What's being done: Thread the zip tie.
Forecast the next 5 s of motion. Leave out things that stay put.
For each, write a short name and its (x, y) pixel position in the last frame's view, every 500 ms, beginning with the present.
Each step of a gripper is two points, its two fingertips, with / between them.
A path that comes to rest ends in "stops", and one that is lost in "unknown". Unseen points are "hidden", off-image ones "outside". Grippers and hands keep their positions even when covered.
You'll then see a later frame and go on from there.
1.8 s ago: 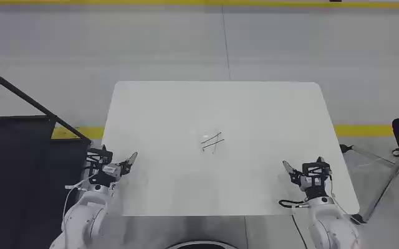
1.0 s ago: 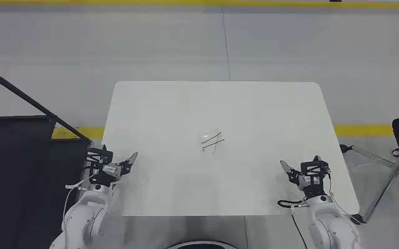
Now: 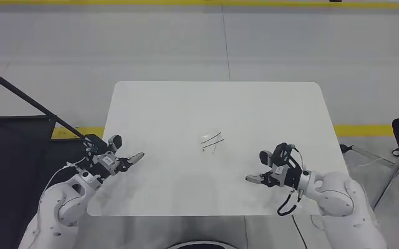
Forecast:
black zip tie: (213, 144) (213, 144) (213, 144) (213, 144) (213, 144) (213, 144) (213, 144) (214, 141) (217, 148) (218, 152) (214, 157)
robot's left gripper: (117, 136)/(144, 155) (122, 137)/(147, 156) (127, 138)/(148, 155) (127, 138)/(148, 155) (127, 138)/(148, 155) (127, 138)/(148, 155) (127, 138)/(148, 155) (127, 138)/(148, 155) (129, 137)/(149, 159) (144, 139)/(159, 171) (153, 141)/(166, 176)
robot's right gripper: (246, 180)/(262, 154) (236, 163)/(247, 146) (228, 144)/(243, 137) (223, 139)/(235, 136) (222, 138)/(229, 137) (222, 138)/(226, 138) (221, 139)/(225, 138) (223, 137)/(223, 137) (225, 140)/(225, 140) (224, 151)/(225, 151) (222, 151)/(222, 151)

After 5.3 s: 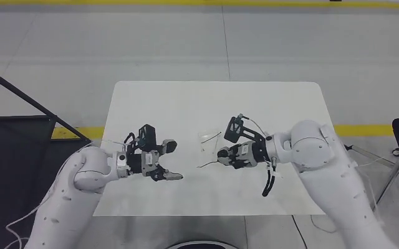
black zip tie: (211, 162) (208, 165) (205, 168) (203, 169) (202, 169) (201, 168) (201, 166) (197, 155) (193, 145) (193, 136) (196, 131)
robot's left gripper: (175, 141)/(181, 180) (183, 146)/(186, 185) (194, 147)/(196, 186) (202, 155)/(203, 177) (205, 159)/(206, 176) (207, 162)/(208, 172) (207, 165)/(207, 166) (205, 151)/(205, 151) (201, 141)/(201, 141) (200, 128)/(200, 128) (203, 123)/(203, 123)
robot's right gripper: (218, 160)/(218, 160) (211, 162)/(211, 162) (207, 166)/(207, 166) (208, 167)/(208, 166) (207, 167)/(207, 166) (207, 166)/(207, 165) (207, 164)/(207, 163) (206, 165)/(215, 140) (210, 157)/(221, 133) (204, 165)/(214, 139) (193, 150)/(198, 140)

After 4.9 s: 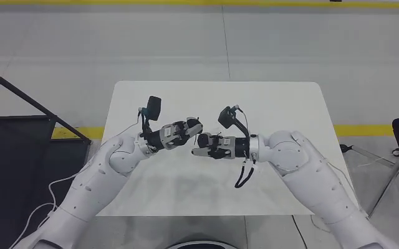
robot's left gripper: (203, 124)/(203, 124) (202, 123)/(202, 123) (202, 123)/(202, 123) (199, 120)/(200, 120) (202, 120)/(202, 120) (202, 120)/(202, 120) (199, 115)/(201, 126) stops
robot's right gripper: (193, 153)/(199, 140) (193, 145)/(196, 140) (194, 142)/(194, 142) (192, 145)/(196, 139) (191, 144)/(194, 140) (193, 141)/(193, 141) stops

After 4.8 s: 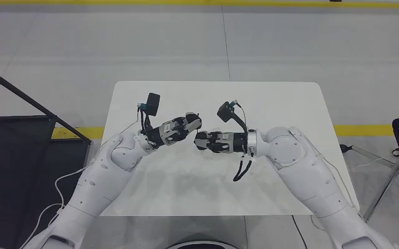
black zip tie: (197, 127) (197, 127) (197, 127) (190, 127) (185, 126) stops
robot's left gripper: (201, 117)/(202, 122) (201, 116)/(202, 121) (201, 119)/(201, 119) (192, 115)/(192, 116) (188, 117)/(188, 117) (188, 114)/(188, 114) (187, 117)/(187, 117) (188, 117)/(188, 118) (186, 116)/(186, 116) stops
robot's right gripper: (194, 141)/(194, 141) (194, 141)/(194, 141) (194, 141)/(194, 141) (206, 144)/(217, 130) (212, 148)/(232, 134) (212, 138)/(240, 129) (217, 132)/(231, 129) (217, 131)/(226, 129) (216, 131)/(225, 129) (216, 132)/(223, 130) (218, 129)/(218, 129)

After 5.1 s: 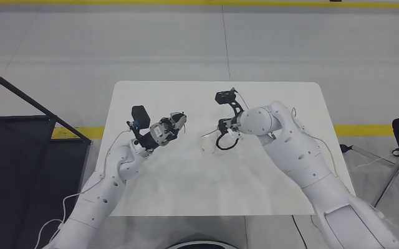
black zip tie: (185, 123) (187, 124) (189, 125) (192, 128) (196, 131) (200, 133) stops
black zip tie: (211, 132) (216, 135) (220, 138) (220, 138) (217, 138) (216, 138) (218, 136) (220, 134) (218, 134) stops
robot's left gripper: (185, 114)/(186, 115) (186, 115)/(186, 115) (191, 117)/(191, 118) (192, 119)/(193, 119) (201, 126)/(201, 126) stops
robot's right gripper: (218, 127)/(218, 127) (225, 129)/(225, 129) (232, 136)/(233, 136) (231, 135)/(231, 135) (229, 136)/(229, 136) (228, 137)/(228, 137) (233, 134)/(233, 134) (233, 133)/(233, 133) (230, 134)/(230, 134) stops

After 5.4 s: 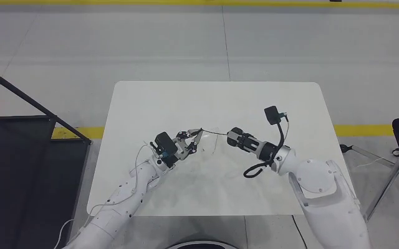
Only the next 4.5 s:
robot's right gripper: (228, 133)/(228, 133) (226, 132)/(226, 133) (227, 129)/(227, 129) (226, 128)/(226, 128) (225, 128)/(225, 128) (222, 129)/(222, 129) (220, 131)/(220, 131) (219, 130)/(219, 130) (222, 128)/(222, 128) (225, 128)/(225, 128)

